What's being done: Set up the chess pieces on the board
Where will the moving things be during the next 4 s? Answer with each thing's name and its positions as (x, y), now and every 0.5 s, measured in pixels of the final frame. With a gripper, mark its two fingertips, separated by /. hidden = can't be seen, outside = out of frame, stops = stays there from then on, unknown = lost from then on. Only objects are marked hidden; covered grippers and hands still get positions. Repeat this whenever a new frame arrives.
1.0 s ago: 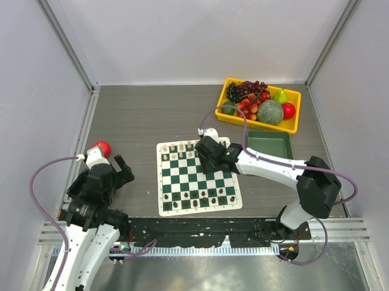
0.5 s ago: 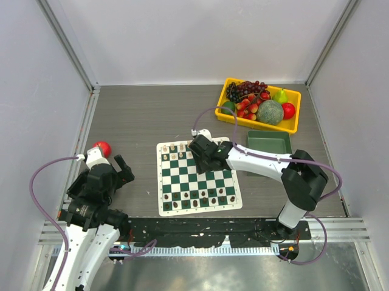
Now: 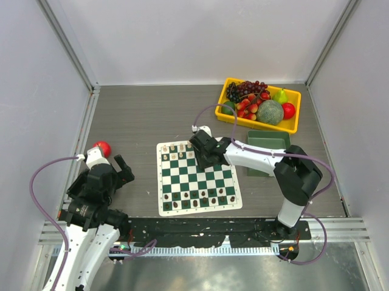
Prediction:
left gripper: (118, 156)/(102, 161) (118, 156)/(102, 161) (118, 156)/(102, 161) (118, 156)/(102, 161) (118, 156)/(103, 161) (119, 156)/(103, 161) (119, 156)/(103, 161) (120, 153)/(104, 158) (123, 145)/(107, 150)
right gripper: (200, 169)/(204, 168) (200, 169)/(205, 168) (203, 167)/(208, 166) (207, 165)/(212, 164) (225, 181)/(229, 179) (231, 189)/(234, 187) (229, 190)/(234, 189) (232, 185)/(240, 184) (245, 164)/(257, 167)

